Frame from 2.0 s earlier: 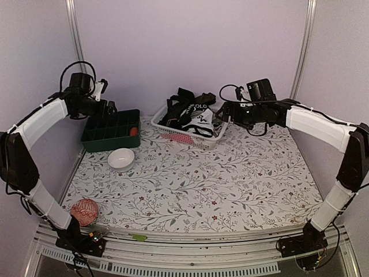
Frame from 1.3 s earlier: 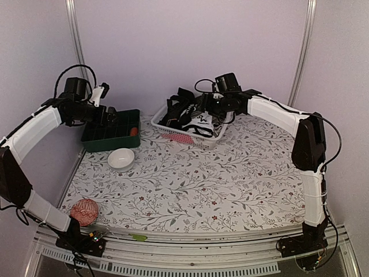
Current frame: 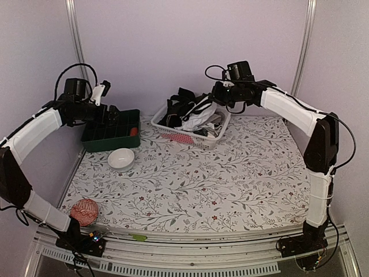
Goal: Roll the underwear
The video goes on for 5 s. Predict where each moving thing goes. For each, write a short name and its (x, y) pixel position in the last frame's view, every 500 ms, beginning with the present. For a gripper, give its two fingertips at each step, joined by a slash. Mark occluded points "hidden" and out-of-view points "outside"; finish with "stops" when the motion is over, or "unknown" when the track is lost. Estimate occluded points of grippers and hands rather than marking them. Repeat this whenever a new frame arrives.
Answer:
white boxer briefs with black trim: (198, 114) (198, 107) (180, 138) (209, 129) (183, 175) (167, 204) (167, 204) (169, 204) (180, 200) stops
robot's left gripper: (105, 110)/(121, 115) (108, 105)/(124, 110) (114, 106)/(128, 110) (117, 110)/(131, 116) (119, 117)/(132, 125) (126, 169)/(129, 179) (124, 175)/(128, 183) (124, 166)/(128, 174) (132, 159)/(136, 162) (142, 169)/(149, 173) (150, 176)/(150, 176)
robot's right gripper: (210, 97)/(210, 97) (195, 72)/(195, 73) (196, 80)/(196, 80) (183, 79)/(184, 79) (216, 161)/(222, 169) (201, 166)/(212, 169) (194, 176)/(202, 176) (209, 181)/(209, 181) (218, 178)/(218, 178) (220, 179)/(220, 179) (220, 175)/(220, 175)

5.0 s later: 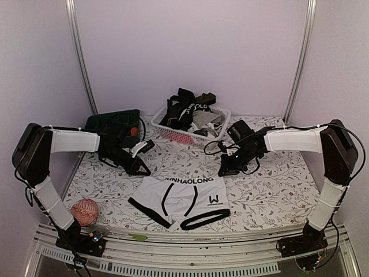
white boxer briefs with black trim: (182, 200) (185, 203) (186, 202) (190, 203) (190, 204) (189, 204) (188, 201) (187, 174) (186, 146) (184, 174) (187, 184)
robot's left gripper: (150, 174)/(150, 174) (143, 175)/(150, 184) (149, 185)/(149, 186) (142, 200)/(142, 200) (139, 183)/(141, 188) (149, 171)/(153, 174) (155, 185)/(157, 186) (151, 140)/(151, 140) (141, 127)/(141, 127) (150, 138)/(151, 140) (137, 146)/(144, 154)
robot's right gripper: (219, 175)/(220, 175) (225, 186)/(226, 186) (226, 182)/(226, 182) (230, 179)/(230, 179) (227, 190)/(227, 190) (227, 190)/(228, 190) (227, 190)/(228, 190) (229, 149)/(229, 149) (235, 128)/(235, 128) (232, 150)/(237, 151) (222, 158)/(230, 159)

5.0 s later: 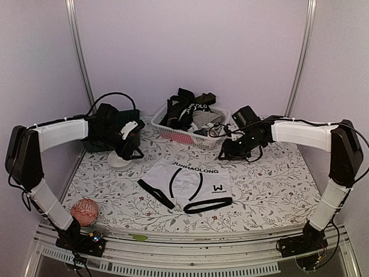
white boxer briefs with black trim: (187, 185) (187, 185) (175, 204) (176, 203) (173, 188) (173, 188) (179, 194) (179, 194) (176, 190) (174, 191) (172, 194)
robot's left gripper: (137, 149)/(143, 156) (134, 157)/(140, 164) (145, 175)/(149, 183) (154, 172)/(158, 177) (156, 146)/(161, 153) (142, 177)/(144, 186) (145, 180)/(147, 188) (151, 188)/(152, 192) (147, 175)/(148, 182) (158, 174)/(159, 181) (147, 188)/(144, 198)
robot's right gripper: (218, 159)/(226, 159) (206, 184)/(210, 182) (191, 214)/(195, 212) (213, 197)/(218, 197) (202, 189)/(207, 188) (180, 198)/(183, 197) (197, 212)/(199, 211) (190, 212)/(193, 211) (192, 200)/(198, 199) (201, 158)/(207, 158) (199, 156)/(205, 155)

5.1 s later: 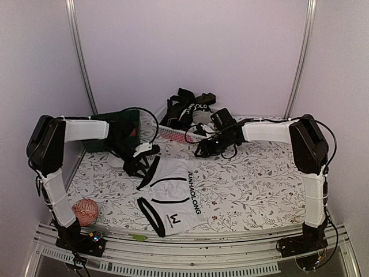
white boxer briefs with black trim: (171, 195) (171, 195) (171, 195) (171, 195) (171, 195) (171, 193) (172, 188) (171, 185) stops
robot's left gripper: (148, 168)/(148, 177) (145, 150)/(146, 158) (144, 142)/(146, 150) (151, 148)/(152, 155) (155, 152)/(157, 159) (159, 157)/(159, 158) (164, 141)/(164, 141) (162, 149)/(162, 149) (161, 149)/(161, 149) (160, 152)/(160, 152) (160, 149)/(160, 149)
robot's right gripper: (196, 155)/(202, 154) (189, 155)/(194, 152) (190, 160)/(193, 158) (192, 160)/(192, 160) (192, 161)/(192, 161) (193, 160)/(193, 160) (197, 146)/(197, 146) (195, 152)/(199, 150) (195, 158)/(200, 154) (193, 157)/(196, 155) (197, 156)/(197, 156)

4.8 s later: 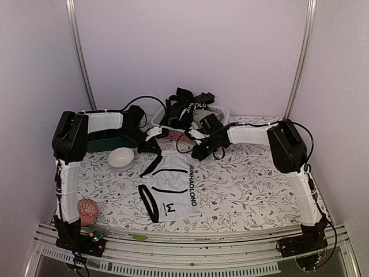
white boxer briefs with black trim: (171, 186) (172, 183) (173, 186) (173, 194) stops
robot's left gripper: (160, 152)/(160, 152) (158, 142)/(158, 142) (151, 163)/(151, 163) (151, 191)/(151, 192) (152, 187)/(151, 193) (151, 188)/(150, 193) (152, 192)/(152, 192) (150, 199)/(149, 205) (151, 197)/(149, 204) stops
robot's right gripper: (194, 156)/(194, 156) (198, 146)/(198, 146) (194, 166)/(194, 166) (196, 193)/(198, 191) (191, 192)/(196, 190) (192, 186)/(193, 186) (194, 190)/(194, 190) (194, 194)/(197, 193) (191, 189)/(195, 190) (191, 192)/(192, 192) (193, 195)/(193, 195)

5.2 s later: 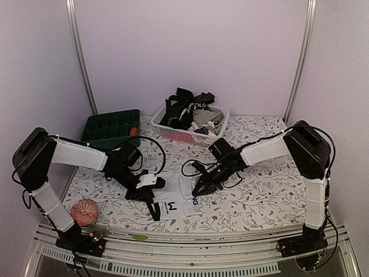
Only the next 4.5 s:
white boxer briefs with black trim: (174, 196) (174, 196) (174, 196) (174, 196) (174, 198) (175, 200) (176, 204) (178, 197) (178, 192) (177, 190)
robot's left gripper: (154, 198)/(153, 202) (154, 199)/(153, 201) (154, 199)/(154, 200) (152, 194)/(152, 194) (154, 208)/(154, 208) (153, 214)/(153, 214) (155, 219)/(155, 219) (159, 212)/(159, 212) (158, 186)/(158, 186) (156, 207)/(156, 207)
robot's right gripper: (193, 195)/(194, 195) (188, 189)/(194, 192) (191, 193)/(191, 193) (192, 190)/(193, 190) (196, 200)/(196, 200) (197, 202)/(197, 202) (198, 206)/(198, 206) (200, 209)/(200, 209) (200, 190)/(200, 190) (202, 204)/(203, 204)

